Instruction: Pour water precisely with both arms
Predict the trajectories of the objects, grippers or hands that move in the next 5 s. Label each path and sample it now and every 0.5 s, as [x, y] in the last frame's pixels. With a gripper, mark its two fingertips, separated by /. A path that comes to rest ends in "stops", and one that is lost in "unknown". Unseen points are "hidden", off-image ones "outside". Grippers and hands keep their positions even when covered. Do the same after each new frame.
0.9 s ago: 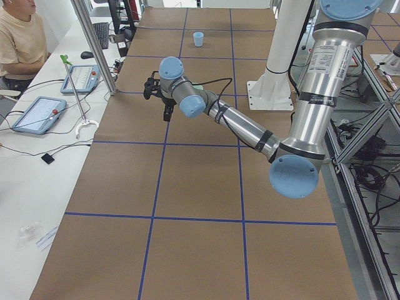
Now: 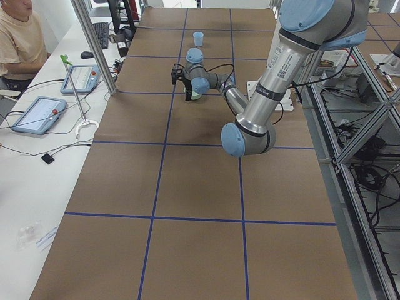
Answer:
pale green bowl: [194, 91] [194, 91] [192, 89] [190, 86] [188, 92] [187, 119] [186, 145] [185, 167] hidden hidden hidden
robot's left gripper: [187, 101]/[187, 88] [190, 103]/[190, 92] [193, 100]/[193, 95] [193, 91]/[193, 91] [187, 98]/[187, 97] [183, 125]/[183, 124] [181, 154]/[181, 154] [179, 173]/[180, 173] [172, 180]/[177, 170] [157, 193]/[167, 175] [147, 211]/[158, 190]

